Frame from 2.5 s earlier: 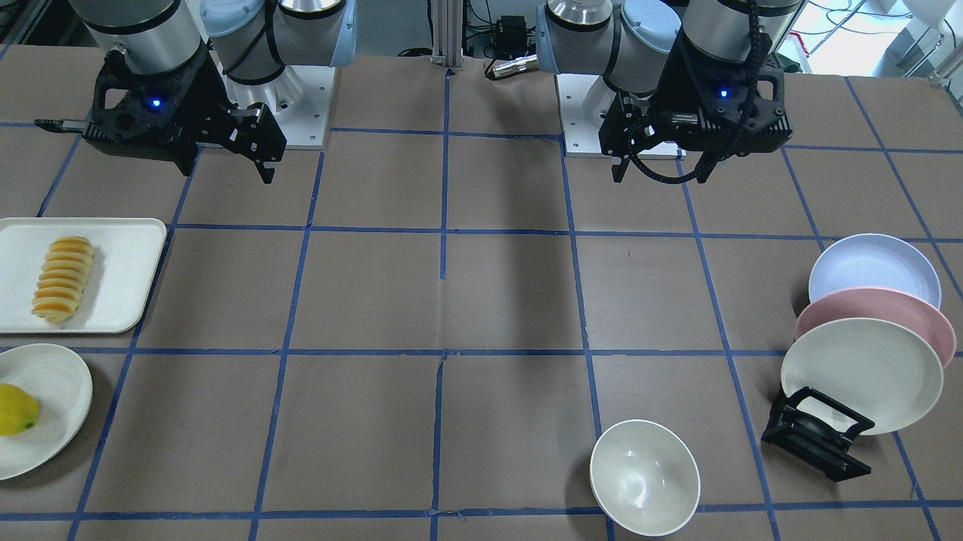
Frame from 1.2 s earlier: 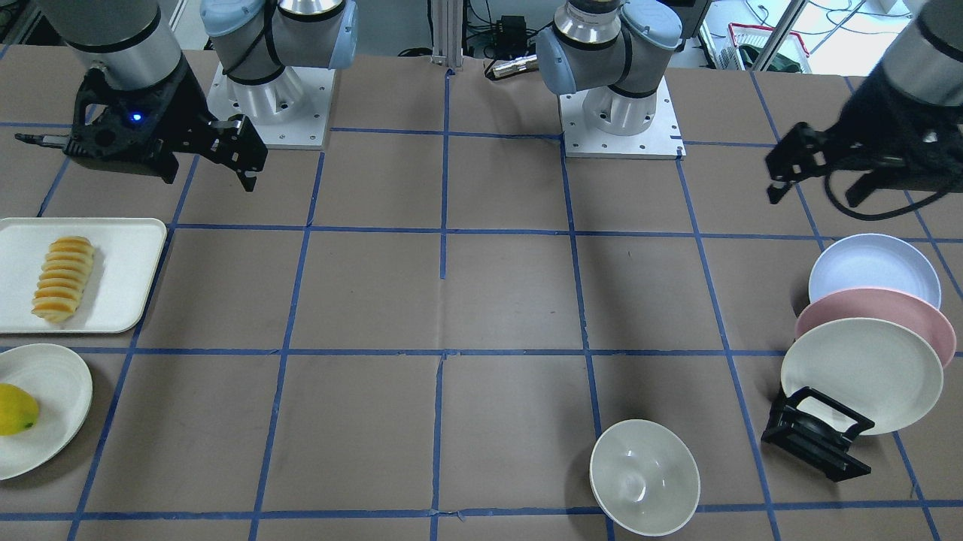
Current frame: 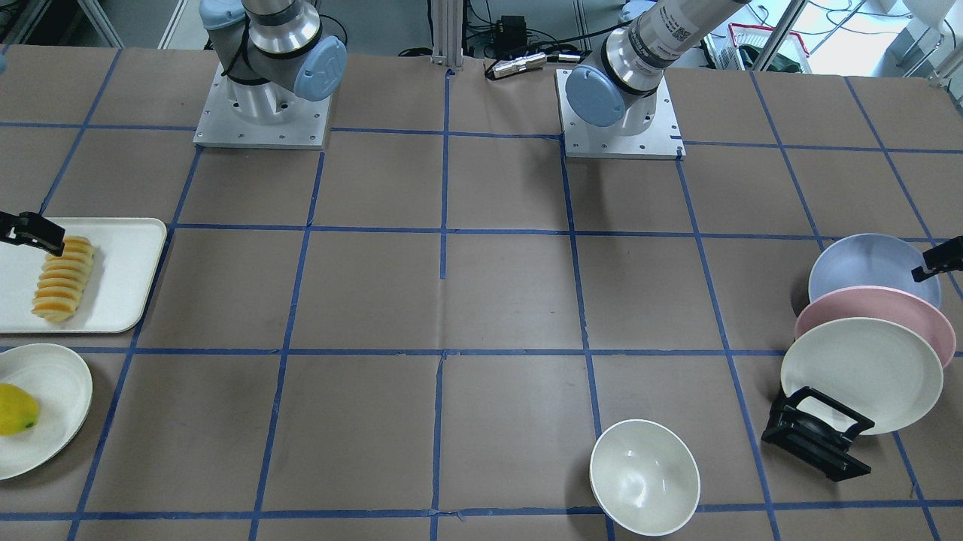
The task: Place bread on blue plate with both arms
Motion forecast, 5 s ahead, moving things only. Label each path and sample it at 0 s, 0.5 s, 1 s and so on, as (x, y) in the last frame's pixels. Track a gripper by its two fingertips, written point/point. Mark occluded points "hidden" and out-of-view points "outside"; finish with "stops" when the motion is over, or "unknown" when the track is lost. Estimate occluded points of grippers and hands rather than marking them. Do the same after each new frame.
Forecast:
ridged yellow bread loaf: (63, 278) (63, 278) (63, 278) (61, 275) (58, 272) (55, 268) (72, 259) (96, 248) (119, 236) (144, 235) (171, 238)
light blue plate: (874, 283) (874, 283) (874, 283) (873, 278) (872, 272) (871, 266) (822, 258) (757, 249) (691, 240) (589, 270) (476, 316)
robot's left gripper: (961, 283)/(915, 277) (949, 293)/(906, 290) (927, 295)/(900, 293) (912, 295)/(911, 295) (919, 293)/(919, 293) (924, 279)/(924, 279) (913, 255)/(913, 255) (861, 221)/(861, 221) (763, 231)/(763, 231) (630, 287)/(630, 287) (508, 317)/(508, 317)
robot's right gripper: (62, 247)/outside (53, 271)/outside (80, 275)/(27, 276) (91, 282)/(38, 282) (93, 285)/(50, 285) (68, 280)/(56, 280) (68, 262)/(58, 262) (85, 244)/(74, 245) (117, 240)/(107, 241) (173, 247)/(163, 247) (184, 248)/(173, 248)

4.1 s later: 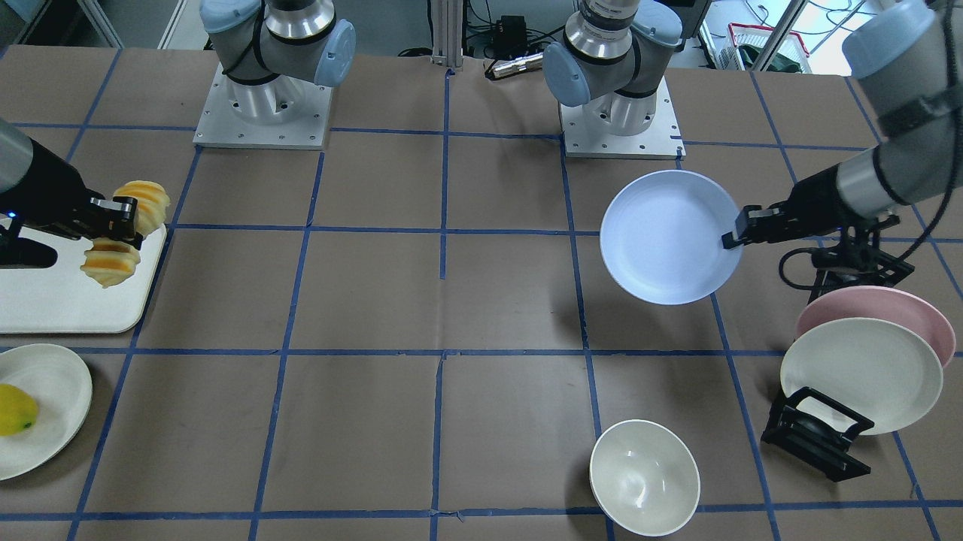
ridged yellow bread loaf: (126, 233) (152, 236) (190, 243) (252, 261) (314, 279) (366, 294) (392, 304) (418, 314) (440, 321) (448, 319) (456, 317)
light blue plate: (671, 237) (554, 285) (472, 316) (458, 317) (443, 318) (433, 319) stops
robot's left gripper: (725, 244)/(725, 244) (584, 301)/(584, 301) (493, 315)/(493, 315) (489, 317)/(487, 317) (573, 314)/(518, 312) (653, 236)/(585, 226) (677, 187)/(605, 177) (682, 184)/(609, 176) stops
robot's right gripper: (136, 243)/(126, 243) (178, 248)/(167, 248) (188, 248)/(177, 248) (240, 250)/(230, 250) (311, 282)/(300, 282) (394, 307)/(385, 307) (433, 309)/(424, 309) (440, 307)/(432, 307) (452, 308)/(418, 308) (458, 308)/(411, 307) (418, 309)/(360, 303)

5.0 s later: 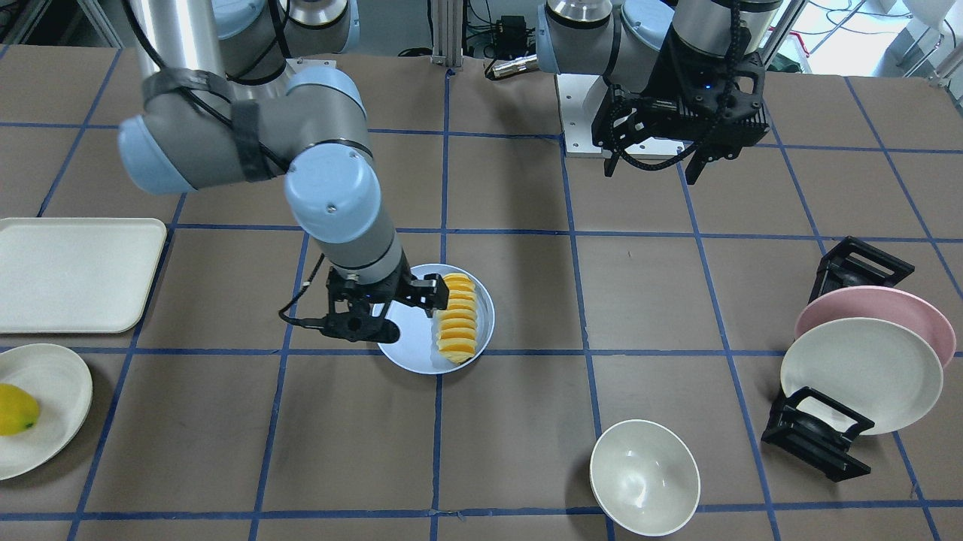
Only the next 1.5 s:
robot's right gripper: (424, 309)/(365, 303) (304, 274)/(238, 264) (275, 213)/(203, 207) (273, 203)/(201, 196)

